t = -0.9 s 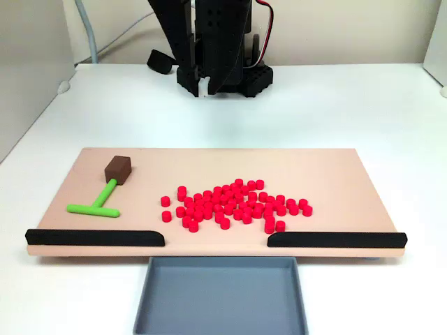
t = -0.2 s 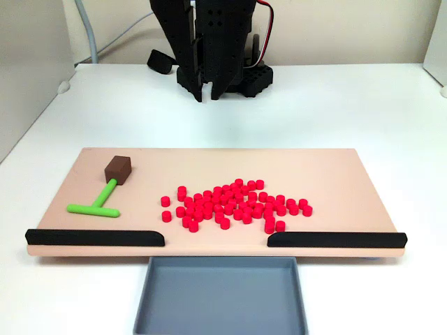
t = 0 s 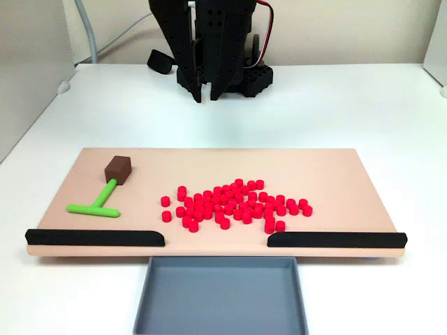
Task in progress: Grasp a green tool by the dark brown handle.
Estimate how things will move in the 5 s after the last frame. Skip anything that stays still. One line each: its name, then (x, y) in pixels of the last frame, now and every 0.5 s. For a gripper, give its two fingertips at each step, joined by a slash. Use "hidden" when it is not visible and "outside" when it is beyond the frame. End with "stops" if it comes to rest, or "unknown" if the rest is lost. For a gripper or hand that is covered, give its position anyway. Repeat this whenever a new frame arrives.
gripper: (205, 101)/(205, 101) (191, 113)/(191, 113) (169, 120)/(169, 120) (133, 137)/(134, 137) (120, 145)/(120, 145) (110, 152)/(116, 152) (108, 157)/(139, 161) (103, 164)/(134, 167) (105, 170)/(133, 174) (108, 171)/(127, 173) (116, 172)/(127, 173)

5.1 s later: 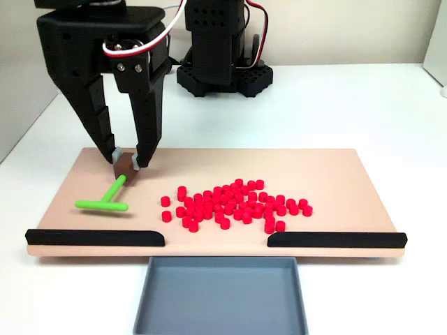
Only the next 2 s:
green tool with brown handle: (114, 185) (186, 117) (239, 119) (228, 119) (225, 119)
gripper: (120, 167)/(131, 169) (183, 103)/(195, 104) (230, 103)/(242, 104) (215, 103)/(227, 104) (214, 103)/(226, 104)

